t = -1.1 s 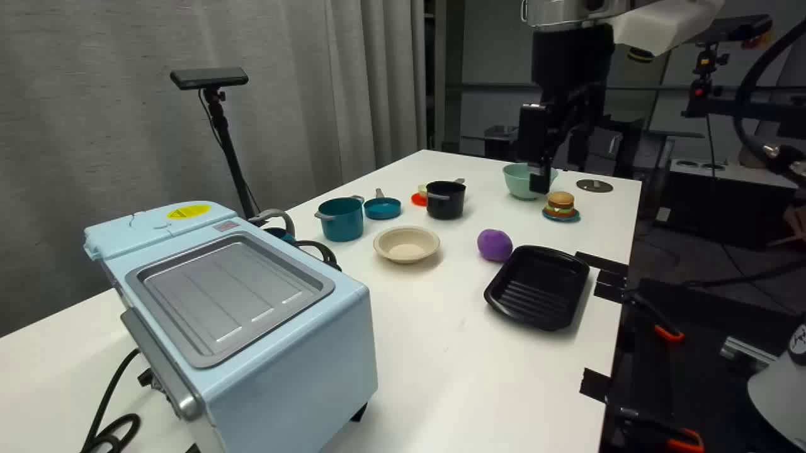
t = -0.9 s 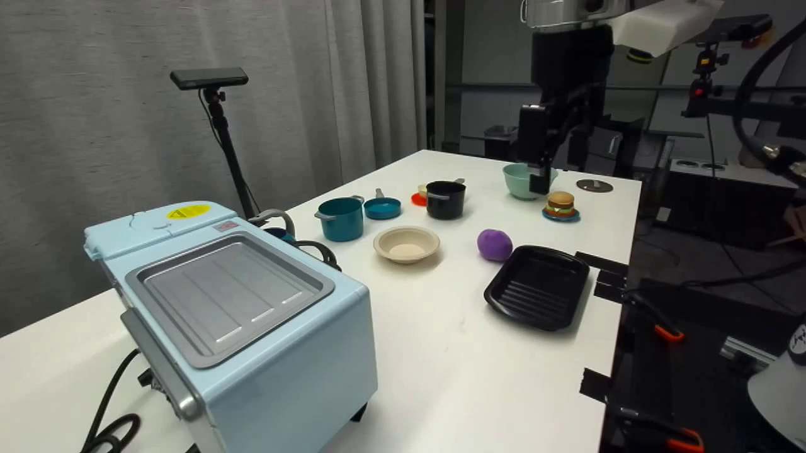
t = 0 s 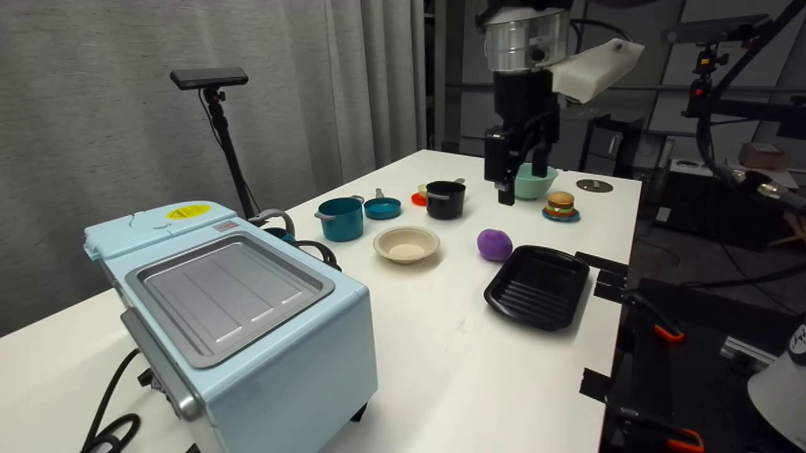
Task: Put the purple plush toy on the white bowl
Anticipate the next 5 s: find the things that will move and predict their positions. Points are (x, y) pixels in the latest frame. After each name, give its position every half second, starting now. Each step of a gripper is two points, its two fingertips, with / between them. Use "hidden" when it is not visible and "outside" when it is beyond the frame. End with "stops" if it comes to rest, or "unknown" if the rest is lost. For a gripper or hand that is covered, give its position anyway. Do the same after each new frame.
purple plush toy: (495, 245) (495, 245) (495, 245) (495, 245) (493, 245) (491, 245) (496, 248) (497, 247) (498, 247) (493, 242) (482, 232)
gripper: (538, 174)/(508, 200) (504, 180)/(475, 201) (493, 192)/(466, 211) (492, 218)/(467, 238) (494, 234)/(473, 252) (479, 236)/(472, 242) (467, 233)/(467, 234) (475, 221)/(465, 230) (502, 233)/(483, 256) (503, 234)/(489, 255) (494, 238)/(488, 246)

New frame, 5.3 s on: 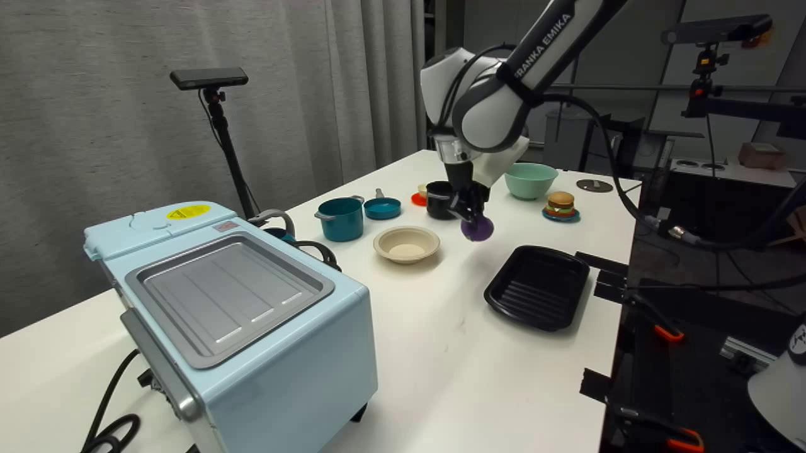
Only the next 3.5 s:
purple plush toy: (476, 226) (446, 231) (415, 236) (406, 240) stops
gripper: (479, 221)/(475, 226) (434, 198)/(428, 202) (411, 230)/(405, 233) (407, 232)/(400, 235) (420, 226)/(395, 238) (424, 206)/(392, 219) (428, 193)/(397, 205) (428, 193)/(397, 205)

